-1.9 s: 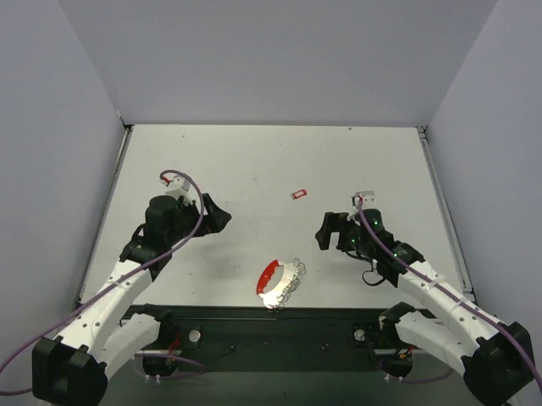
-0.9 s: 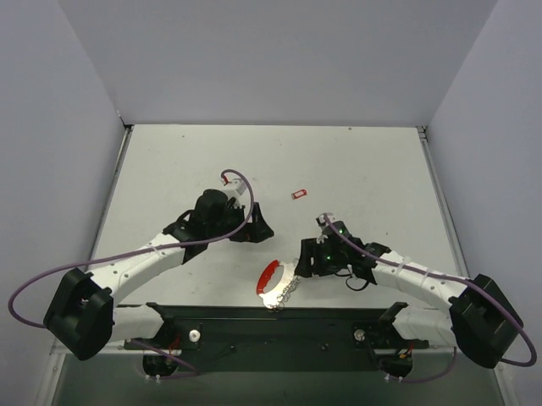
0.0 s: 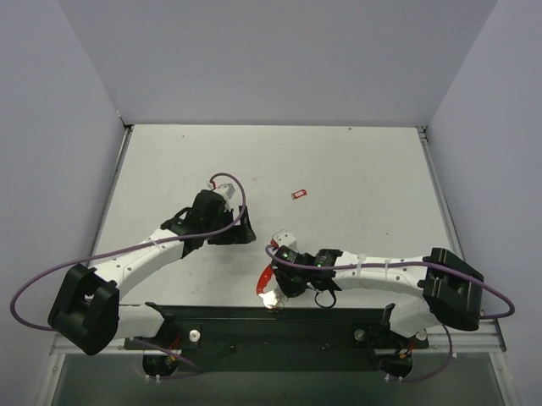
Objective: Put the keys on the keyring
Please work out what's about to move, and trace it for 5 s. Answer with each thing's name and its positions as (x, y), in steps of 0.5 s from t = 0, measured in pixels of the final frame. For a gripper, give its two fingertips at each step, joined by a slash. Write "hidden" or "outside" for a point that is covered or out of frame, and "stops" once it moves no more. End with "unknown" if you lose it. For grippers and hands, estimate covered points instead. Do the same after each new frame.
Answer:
metal keyring holder with red handle: (279, 283) (277, 283) (277, 283) (277, 283) (275, 285) (276, 282) (277, 272) (277, 272) (277, 272) (276, 273) (274, 267)
robot's left gripper: (230, 238)/(254, 237) (229, 240)/(254, 239) (229, 242)/(253, 241) (228, 244)/(252, 243) (227, 244)/(252, 243) (226, 244)/(250, 243) (225, 245)/(250, 244) (225, 247)/(250, 246) (224, 249)/(249, 248) (224, 249)/(248, 248) (222, 244)/(247, 244)
robot's right gripper: (287, 285)/(294, 281) (289, 284)/(293, 281) (277, 292)/(283, 287) (274, 306)/(279, 302) (276, 306)/(278, 305) (280, 296)/(280, 296) (290, 265)/(291, 264) (278, 291)/(286, 284) (277, 293)/(283, 289) (277, 292)/(278, 291) (282, 283)/(282, 283)

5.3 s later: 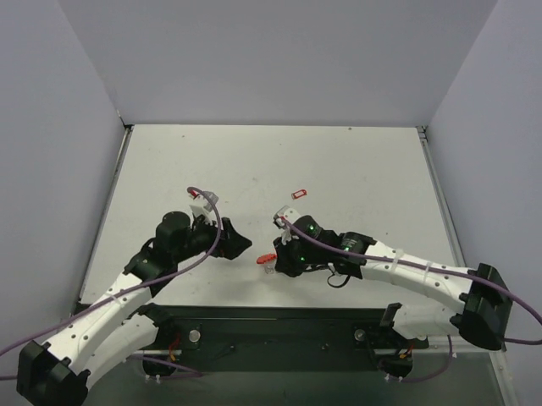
metal keyring holder with red handle: (272, 262) (278, 279) (281, 285) (283, 292) (289, 293) (293, 290) (293, 285) stops
robot's left gripper: (231, 235)/(251, 241) (264, 244)/(268, 260) (283, 256)/(284, 269) (284, 258)/(285, 270) (287, 266)/(287, 267) (286, 261)/(286, 261) (281, 254)/(281, 254) (283, 257)/(283, 257) (284, 256)/(284, 256) (270, 243)/(274, 266) (283, 245)/(284, 265)
robot's right gripper: (277, 267)/(277, 267) (276, 259)/(276, 259) (279, 263)/(279, 263) (283, 263)/(283, 263) (282, 262)/(282, 262) (285, 259)/(292, 235) (286, 255)/(290, 235) (281, 254)/(285, 240) (280, 250)/(280, 250) (284, 249)/(284, 249) (285, 251)/(285, 251)

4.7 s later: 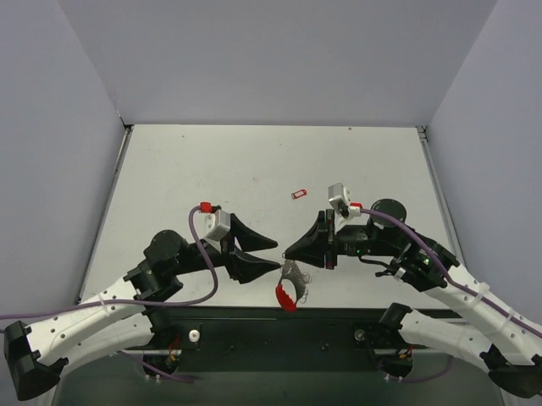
metal keyring holder with red handle: (290, 285) (293, 279) (286, 267) (285, 269) (283, 282) (290, 271) (287, 276) (289, 275) (286, 269) (283, 262) (275, 258)
robot's left gripper: (277, 243)/(280, 264) (282, 244)/(283, 265) (278, 236)/(278, 253) (281, 242)/(279, 258) (282, 246)/(280, 259) (283, 248)/(282, 260) (286, 250)/(285, 259) (287, 254)/(287, 254) (283, 248)/(283, 248) (279, 244)/(279, 244) (272, 239)/(272, 239)
robot's right gripper: (284, 251)/(284, 251) (286, 251)/(286, 251) (286, 255)/(286, 255) (286, 255)/(286, 255) (285, 255)/(285, 255) (285, 254)/(285, 254) (284, 254)/(284, 254) (285, 253)/(285, 253) (296, 249)/(307, 217) (298, 219)/(317, 200) (307, 196)/(327, 193)

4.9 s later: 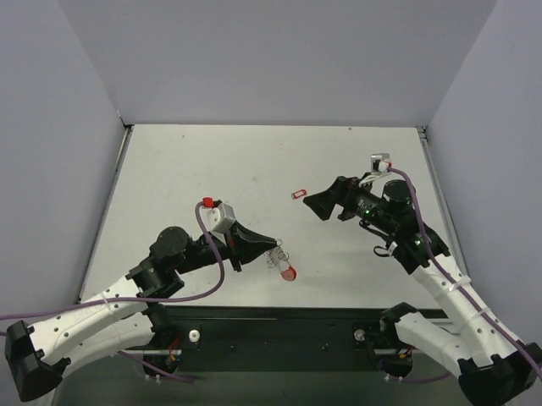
metal keyring holder with red handle: (281, 263) (248, 234) (236, 232) (238, 233) (239, 233) (239, 234) (239, 235) (241, 235) (239, 238) (247, 244) (267, 271)
robot's left gripper: (275, 241)/(275, 241) (243, 214)/(243, 214) (230, 211)/(230, 211) (231, 213)/(231, 213) (232, 216)/(232, 216) (233, 217)/(233, 217) (233, 217)/(233, 217) (233, 216)/(233, 216) (232, 217)/(232, 217) (238, 223)/(238, 223) (266, 248)/(266, 248)
robot's right gripper: (305, 198)/(325, 193) (301, 200)/(322, 202) (291, 193)/(305, 193) (291, 192)/(298, 192) (291, 193)/(294, 194) (292, 192)/(294, 192) (290, 192)/(293, 192) (293, 194)/(293, 194) (296, 196)/(296, 196) (299, 186)/(299, 186) (301, 194)/(301, 194)

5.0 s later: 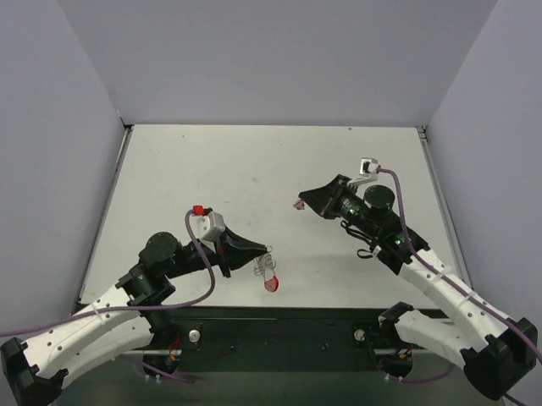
metal keyring holder with red handle: (268, 271) (287, 275) (289, 257) (301, 258) (283, 254) (279, 265) (287, 285) (277, 276) (294, 288) (290, 282) (290, 283)
small red key tag: (299, 205) (291, 206) (299, 208) (301, 224) (299, 240) (298, 253) (297, 266) (292, 271) (288, 266) stops
robot's left gripper: (266, 248)/(266, 248) (283, 250)/(283, 250) (284, 232)/(284, 232) (294, 237)/(294, 237) (286, 246)/(286, 246) (280, 261)/(280, 261) (282, 265)/(282, 265) (280, 269)/(280, 269) (283, 269)/(283, 269) (280, 263)/(280, 263) (281, 262)/(281, 262)
robot's right gripper: (301, 194)/(301, 194) (297, 195)/(297, 195) (299, 196)/(299, 196) (305, 214)/(305, 214) (300, 228)/(300, 228) (291, 246)/(291, 246) (291, 260)/(291, 260) (290, 258)/(290, 258) (287, 254)/(287, 254) stops

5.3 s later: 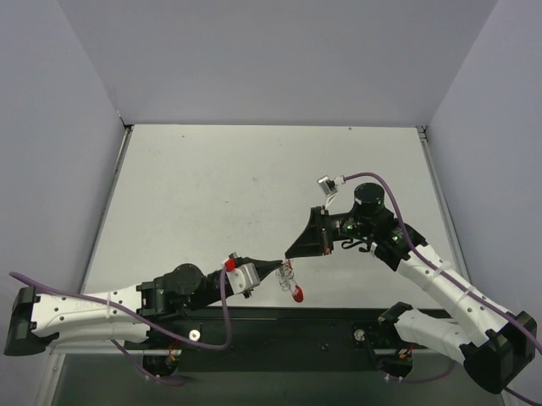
metal keyring holder with red handle: (290, 283) (277, 269) (282, 272) (285, 272) (284, 265) (284, 250) (285, 241) (287, 237) (286, 228) (283, 236) (287, 245)
small red key tag: (289, 265) (288, 263) (286, 259) (286, 255) (287, 249) (288, 240) (285, 233) (290, 222) (290, 206) (283, 216) (284, 230)
robot's left gripper: (282, 261)/(282, 261) (279, 256)/(279, 256) (278, 253)/(278, 253) (279, 249)/(279, 249) (281, 244)/(281, 244) (283, 233)/(283, 233) (285, 222)/(285, 222) (283, 212)/(283, 212) (279, 210)/(279, 210) (277, 215)/(277, 215) (276, 233)/(276, 233)
robot's right gripper: (286, 255)/(286, 255) (285, 252)/(285, 252) (284, 248)/(284, 248) (283, 244)/(283, 244) (283, 240)/(283, 240) (283, 230)/(283, 230) (282, 223)/(282, 223) (285, 229)/(289, 227) (295, 237)/(300, 228) (300, 230)/(311, 216) (300, 235)/(310, 217)

